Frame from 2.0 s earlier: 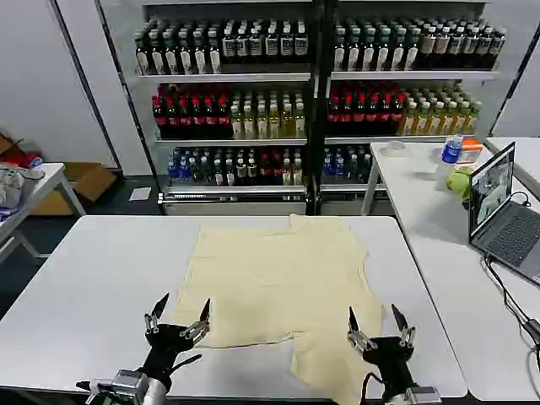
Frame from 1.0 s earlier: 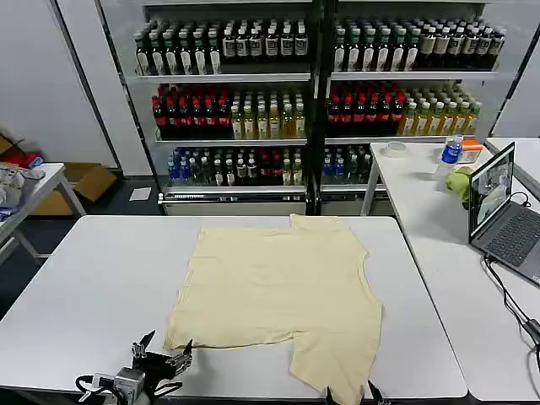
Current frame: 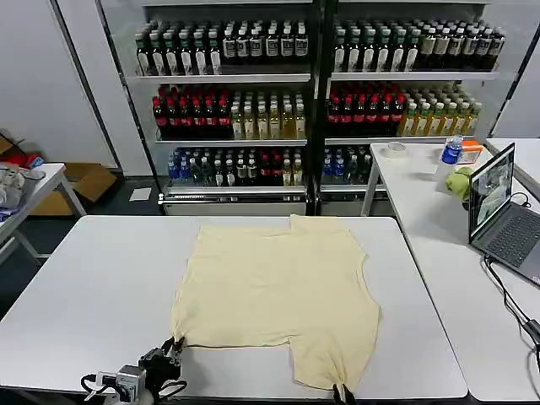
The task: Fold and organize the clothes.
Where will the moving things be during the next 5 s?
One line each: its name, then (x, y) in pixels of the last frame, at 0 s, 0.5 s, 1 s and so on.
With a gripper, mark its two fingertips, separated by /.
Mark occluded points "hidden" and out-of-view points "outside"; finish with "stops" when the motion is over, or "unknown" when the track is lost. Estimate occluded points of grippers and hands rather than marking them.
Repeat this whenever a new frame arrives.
pale yellow T-shirt: (284, 293) (282, 290) (279, 286) (277, 280) (275, 270) (275, 268) (275, 267) (275, 267) (275, 268) (276, 271) (277, 273)
robot's left gripper: (180, 344)/(181, 344) (178, 335)/(178, 335) (170, 321)/(170, 321) (175, 308)/(175, 308) (181, 289)/(181, 289) (186, 280)/(191, 281) (174, 278)/(201, 285) (164, 290)/(192, 294) (182, 294)/(183, 294) (183, 296)/(184, 296) (180, 300)/(180, 300)
robot's right gripper: (336, 393)/(336, 393) (344, 376)/(344, 376) (361, 343)/(361, 343) (359, 306)/(359, 306) (351, 275)/(351, 275) (337, 269)/(345, 265) (325, 275)/(354, 263) (344, 291)/(374, 286) (354, 308)/(364, 307) (357, 312)/(357, 312) (359, 317)/(359, 317)

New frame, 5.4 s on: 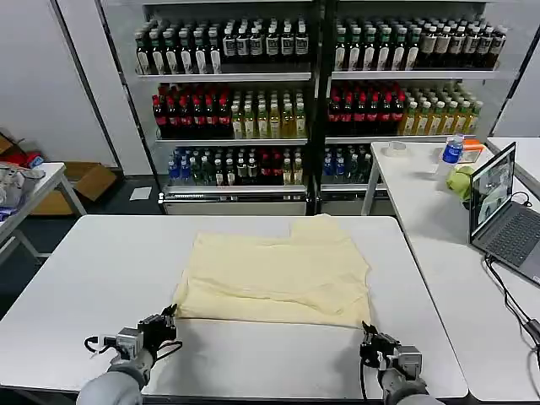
pale yellow T-shirt: (278, 275) (279, 293) (280, 311) (280, 315) stops
robot's left gripper: (176, 311)/(176, 311) (168, 343)/(168, 343) (148, 356)/(181, 363) (148, 324)/(181, 329) (169, 278)/(197, 283) (185, 256)/(210, 261) (181, 258)/(206, 262) (192, 267)/(192, 267) (194, 275)/(194, 275) (194, 275)/(195, 275) (193, 265)/(193, 265)
robot's right gripper: (364, 326)/(364, 326) (372, 355)/(372, 355) (363, 359)/(397, 351) (360, 311)/(392, 304) (339, 261)/(366, 257) (322, 238)/(347, 235) (319, 234)/(343, 231) (329, 240)/(331, 239) (327, 243)/(327, 243) (328, 235)/(328, 235) (340, 230)/(340, 230)

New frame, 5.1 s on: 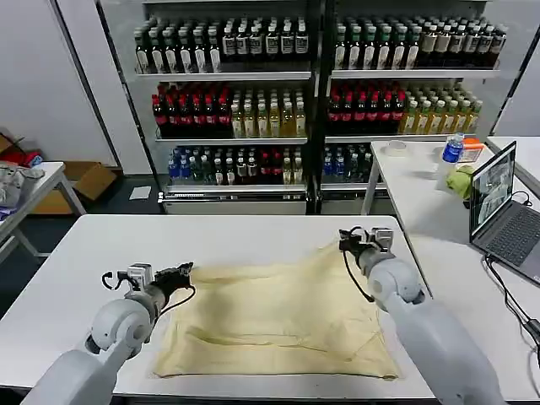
pale yellow T-shirt: (280, 316) (279, 320) (279, 329) (279, 338) (280, 338) (280, 338) (280, 338) (277, 338) (205, 327) (195, 326) (216, 328)
robot's left gripper: (192, 265)/(192, 265) (187, 270)/(188, 270) (187, 289)/(187, 289) (187, 311)/(191, 312) (172, 316)/(201, 321) (169, 322)/(198, 324) (190, 332)/(191, 332) (177, 330)/(178, 330) (110, 297)/(110, 297) (119, 288)/(120, 288) (169, 285)/(169, 285)
robot's right gripper: (343, 231)/(343, 231) (358, 248)/(358, 248) (372, 274)/(372, 274) (377, 303)/(377, 303) (357, 310)/(388, 308) (362, 314)/(394, 313) (365, 314)/(398, 314) (365, 312)/(398, 312) (366, 306)/(398, 305) (365, 302)/(398, 301) (361, 302)/(393, 299)

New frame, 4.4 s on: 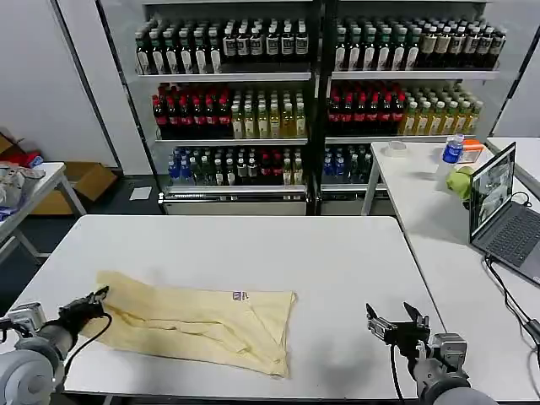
pale yellow T-shirt: (191, 326) (213, 327) (229, 329) (235, 329) (236, 330) (236, 331) (236, 331) (236, 331) (238, 331) (241, 331) (245, 332)
robot's left gripper: (110, 290)/(110, 290) (159, 283)/(160, 283) (203, 291)/(203, 291) (234, 294)/(234, 293) (251, 306)/(274, 300) (241, 302)/(264, 295) (185, 304)/(207, 297) (175, 312)/(197, 305) (187, 320)/(208, 313) (205, 316)/(205, 316) (208, 312)/(208, 312)
robot's right gripper: (365, 302)/(398, 301) (362, 302)/(394, 300) (359, 300)/(391, 298) (356, 296)/(387, 294) (357, 291)/(388, 290) (350, 292)/(381, 290) (344, 292)/(373, 289) (345, 290)/(374, 287) (346, 289)/(376, 287) stops

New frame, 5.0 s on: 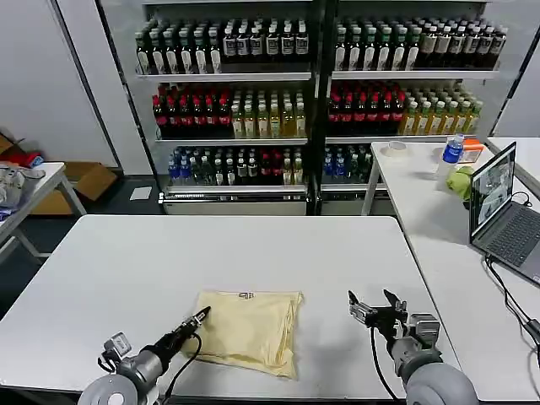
pale yellow T-shirt: (245, 332) (204, 318) (145, 301) (124, 293) (177, 303) (215, 308) (231, 306) (241, 305) stops
robot's left gripper: (208, 312)/(208, 312) (191, 298)/(191, 298) (84, 258)/(84, 257) (147, 285)/(147, 285) (224, 314)/(224, 314) (264, 289)/(282, 287) (285, 285)/(312, 284) (207, 282)/(232, 276) (143, 285)/(172, 278) (126, 287)/(156, 279) (124, 288)/(154, 280)
robot's right gripper: (348, 290)/(378, 289) (351, 288)/(382, 287) (354, 283)/(385, 282) (360, 288)/(392, 288) (371, 294)/(403, 296) (371, 294)/(404, 295) (366, 288)/(398, 288) (339, 277)/(368, 277) (290, 276)/(317, 278) (272, 271)/(296, 276) (280, 276)/(280, 276)

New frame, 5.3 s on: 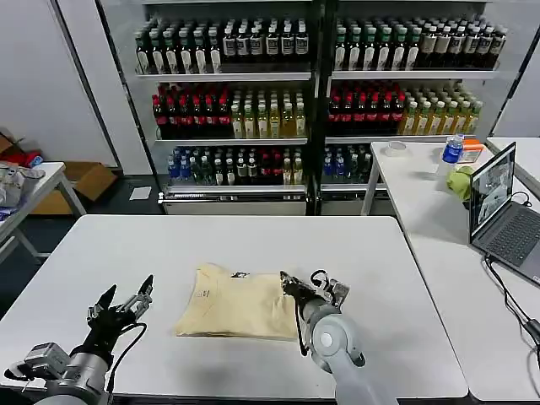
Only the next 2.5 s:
pale yellow T-shirt: (242, 305) (255, 300) (261, 294) stops
robot's left gripper: (121, 287)/(152, 279) (123, 287)/(153, 278) (127, 286)/(157, 278) (130, 282)/(161, 275) (132, 276)/(164, 273) (139, 274)/(172, 273)
robot's right gripper: (283, 273)/(283, 273) (295, 270)/(295, 270) (290, 260)/(313, 266) (316, 253)/(343, 252) (346, 270)/(378, 266) (365, 279)/(400, 276)

